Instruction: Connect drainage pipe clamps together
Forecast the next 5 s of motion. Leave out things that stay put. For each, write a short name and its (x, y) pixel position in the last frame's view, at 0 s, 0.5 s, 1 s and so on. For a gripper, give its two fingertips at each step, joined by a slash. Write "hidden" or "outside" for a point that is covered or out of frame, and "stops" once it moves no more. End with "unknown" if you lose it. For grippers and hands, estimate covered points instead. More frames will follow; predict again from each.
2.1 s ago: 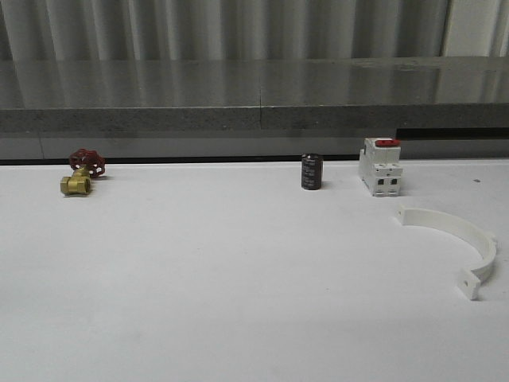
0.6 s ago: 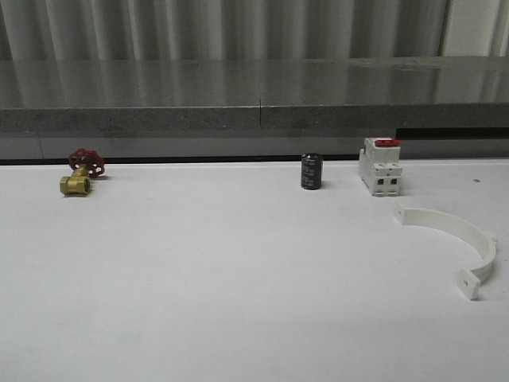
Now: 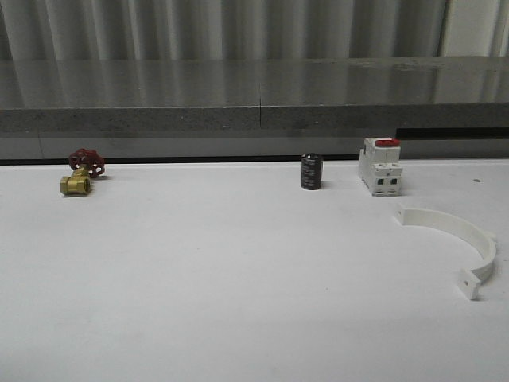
white half-ring pipe clamp: hidden hidden hidden hidden hidden hidden hidden (64, 154) (125, 189) (163, 220) (163, 234)
robot's left gripper: outside outside outside outside outside outside outside outside (106, 190)/(120, 188) (129, 219)/(143, 217) (130, 242)/(144, 240)

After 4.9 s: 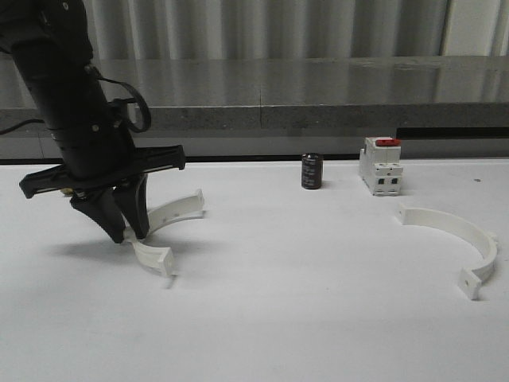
white half-ring pipe clamp: (163, 232) (164, 238) (166, 244) stops
robot's left gripper: (130, 240)/(144, 237) (124, 245)/(148, 241) (111, 239)/(160, 232) (55, 37)/(105, 33) outside outside stops
robot's right gripper: outside outside outside outside outside outside outside outside outside (476, 209)/outside (465, 246)/outside

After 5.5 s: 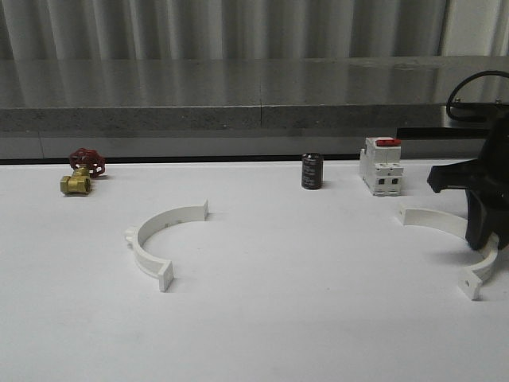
white half-ring pipe clamp: (166, 245) (166, 245) (166, 245) (166, 245) (166, 245) (166, 245) (164, 245) (159, 244) stops
white half-ring pipe clamp: (449, 251) (399, 216) (338, 205) (275, 225) (248, 233) (240, 242) (231, 248) (217, 246) (211, 244) stops
robot's right gripper: (483, 247)/(507, 249) (481, 242)/(500, 244) (352, 188)/(371, 188) (290, 219)/(308, 218) (262, 225)/(280, 225) (258, 228)/(277, 229) (248, 247)/(267, 248) (239, 246)/(257, 248) (221, 241)/(252, 246) (233, 228)/(273, 230) (218, 101)/(260, 104)

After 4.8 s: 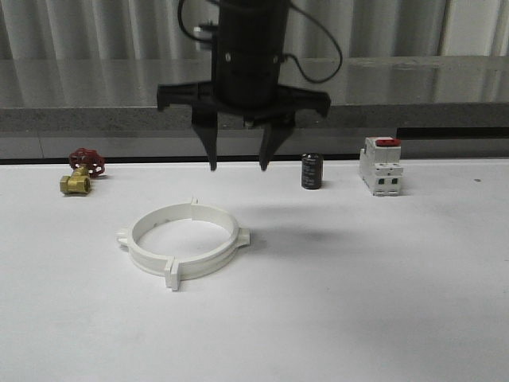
robot's right gripper: (217, 163)/(258, 164) (281, 26)/(327, 24) outside outside stops

